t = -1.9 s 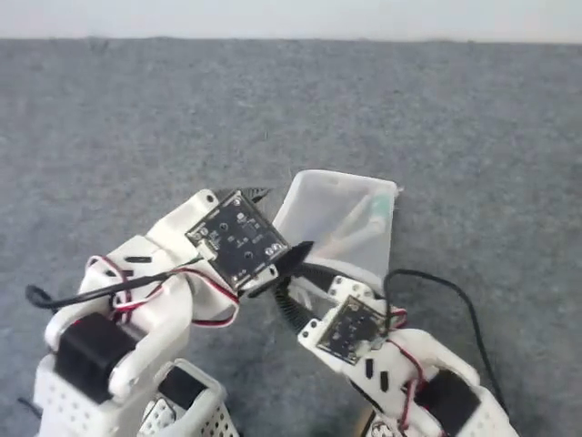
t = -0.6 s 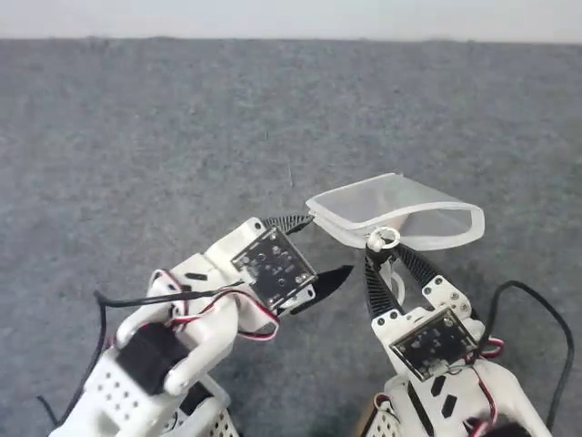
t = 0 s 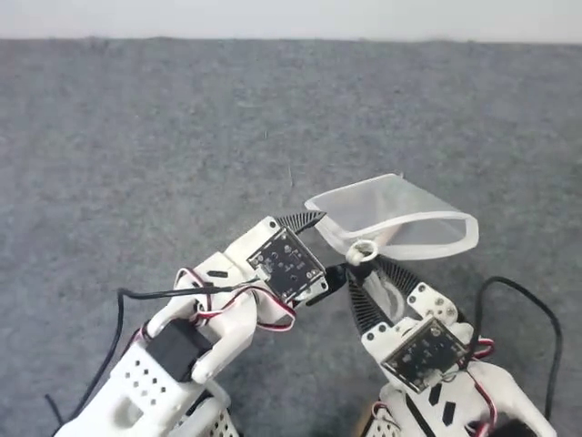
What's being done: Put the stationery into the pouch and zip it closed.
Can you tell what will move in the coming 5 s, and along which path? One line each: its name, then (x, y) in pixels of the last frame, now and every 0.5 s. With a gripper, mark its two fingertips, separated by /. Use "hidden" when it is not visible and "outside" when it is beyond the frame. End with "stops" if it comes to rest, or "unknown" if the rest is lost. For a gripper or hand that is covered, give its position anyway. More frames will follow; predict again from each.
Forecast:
translucent mesh zipper pouch: (394, 217) (394, 218) (389, 199) (387, 197) stops
left gripper: (326, 213)/(366, 263) (348, 228)/(374, 274) (358, 229)/(366, 248) (353, 227)/(360, 244) (350, 226)/(357, 241) (350, 226)/(357, 241) (349, 225)/(356, 241) (346, 223)/(354, 239) (346, 223)/(354, 239) (350, 225)/(357, 240) (350, 224)/(360, 241)
right gripper: (347, 259)/(356, 254) (337, 264)/(346, 258) (343, 261)/(352, 256) (363, 250)/(373, 246) (396, 231)/(406, 228) (427, 217)/(446, 214) (410, 230)/(443, 220) (365, 244)/(403, 223) (349, 246)/(377, 227) (374, 232)/(384, 227) (385, 225)/(395, 221)

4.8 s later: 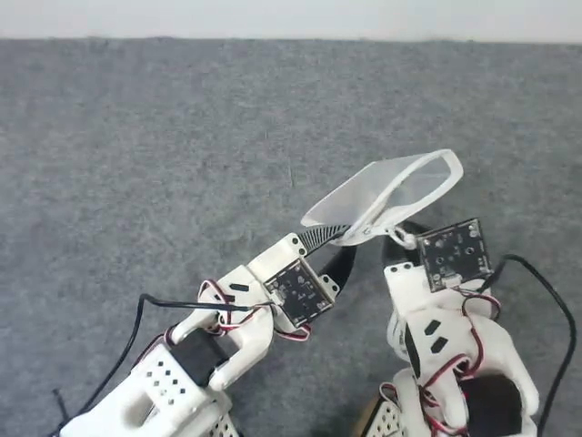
translucent mesh zipper pouch: (384, 194) (383, 196) (382, 197) (383, 200) (384, 199) (380, 189) (380, 190) (379, 187) (377, 189) (377, 203) (379, 209)
left gripper: (351, 226)/(357, 240) (349, 222)/(364, 243) (347, 219)/(370, 245) (350, 218)/(375, 245) (356, 216)/(371, 237) (356, 213)/(366, 229) (354, 216)/(363, 230) (351, 211)/(360, 225) (350, 210)/(362, 225) (349, 219)/(372, 242) (349, 219)/(366, 245)
right gripper: (387, 224)/(397, 219) (382, 227)/(392, 223) (377, 231)/(387, 226) (365, 240)/(375, 235) (364, 242)/(374, 237) (364, 243)/(374, 238) (386, 219)/(396, 214) (392, 203)/(404, 198) (392, 201)/(404, 196) (377, 230)/(389, 224) (361, 252)/(372, 246)

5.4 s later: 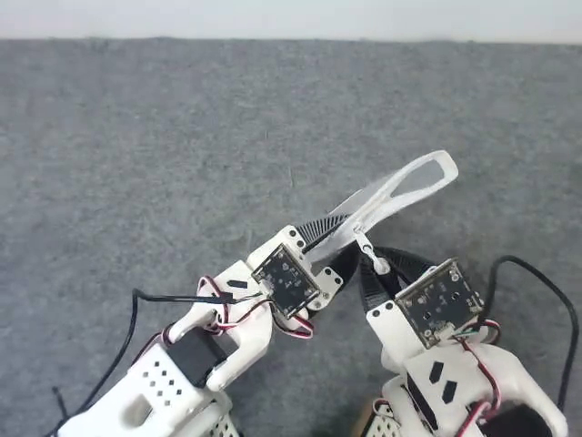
translucent mesh zipper pouch: (376, 203) (375, 204) (375, 199) (375, 188) (376, 187) (374, 188) (371, 191) (374, 196) (374, 193) (374, 188) (374, 184)
left gripper: (352, 215)/(362, 233) (349, 214)/(359, 231) (346, 211)/(360, 226) (348, 208)/(360, 222) (349, 209)/(361, 223) (349, 212)/(366, 227) (348, 215)/(374, 232) (344, 213)/(364, 227) (344, 212)/(361, 225) stops
right gripper: (361, 253)/(372, 247) (339, 249)/(350, 242) (367, 209)/(378, 205) (383, 180)/(394, 178) (401, 163)/(412, 162) (397, 165)/(408, 163) (381, 175)/(392, 173) (371, 197)/(382, 193) (383, 174)/(394, 172) (396, 149)/(406, 147) (409, 123)/(419, 121)

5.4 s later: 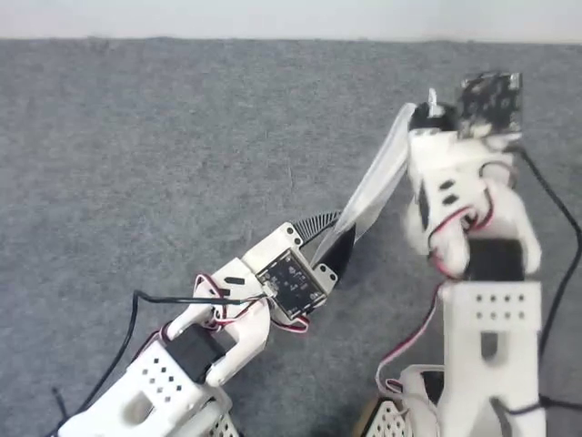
translucent mesh zipper pouch: (375, 181) (374, 179) (373, 180) (335, 187) (313, 184) (308, 185) (306, 186) (305, 186) (306, 189) (308, 196) (303, 202)
left gripper: (341, 211)/(356, 223) (342, 208)/(356, 218) (343, 212)/(360, 226) (274, 165)/(308, 178) (214, 150)/(255, 150) (204, 149)/(246, 147) (191, 148)/(232, 145) (160, 148)/(198, 139) (124, 149)/(160, 131) (104, 149)/(137, 127) (96, 148)/(127, 126)
right gripper: (418, 105)/(428, 102) (419, 89)/(430, 86) (417, 89)/(428, 86) (380, 95)/(390, 92) (352, 95)/(362, 93) (341, 96)/(366, 95) (334, 97)/(376, 93) (335, 97)/(387, 88) (340, 106)/(394, 96) (351, 122)/(405, 109) (342, 135)/(405, 114)

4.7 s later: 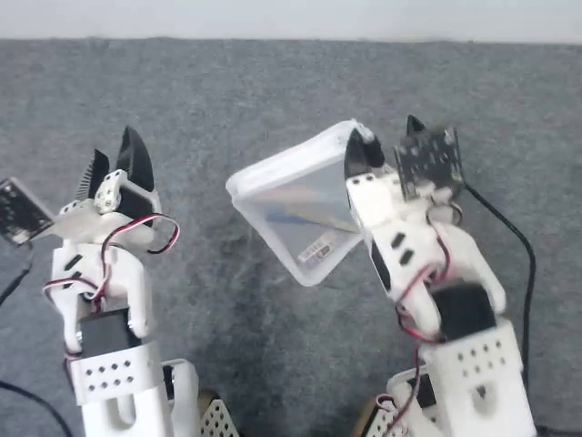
translucent mesh zipper pouch: (309, 198) (299, 204) (288, 209) (272, 208) (276, 204) (279, 205) (288, 206) (296, 192) (282, 176) stops
left gripper: (96, 148)/(127, 126) (96, 148)/(127, 126) (96, 148)/(127, 126) (96, 148)/(127, 126) (96, 148)/(127, 126) (96, 148)/(127, 126) (96, 148)/(127, 126) (96, 148)/(127, 126) (96, 148)/(127, 126) (96, 148)/(127, 126) (107, 145)/(115, 142)
right gripper: (355, 128)/(410, 115) (333, 140)/(402, 113) (312, 152)/(395, 111) (260, 165)/(335, 122) (264, 152)/(340, 114) (275, 156)/(351, 117) (305, 156)/(385, 117) (306, 132)/(394, 91) (312, 76)/(380, 40) (313, 139)/(364, 111) (338, 190)/(346, 187)

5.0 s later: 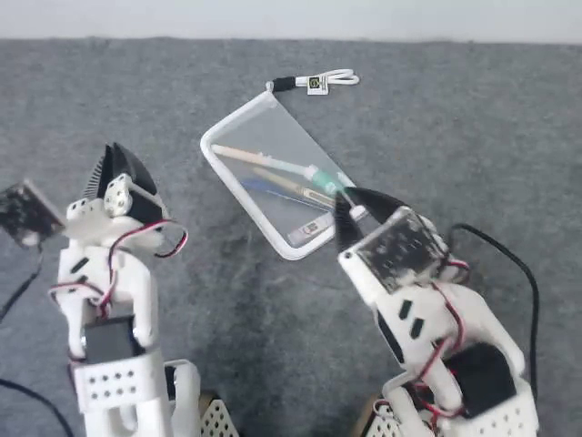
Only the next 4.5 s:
left gripper: (107, 145)/(115, 142) (130, 160)/(137, 160) (127, 160)/(135, 159) (150, 175)/(157, 175) (167, 201)/(194, 197) (174, 217)/(192, 216) (198, 242)/(207, 241) (198, 264)/(208, 263) (193, 275)/(203, 275) (200, 276)/(209, 276)
right gripper: (338, 190)/(346, 187) (378, 202)/(387, 201) (376, 211)/(384, 210) (366, 234)/(373, 232) (363, 254)/(371, 253) (379, 272)/(388, 270) (384, 291)/(392, 289) (384, 298)/(392, 296) stops

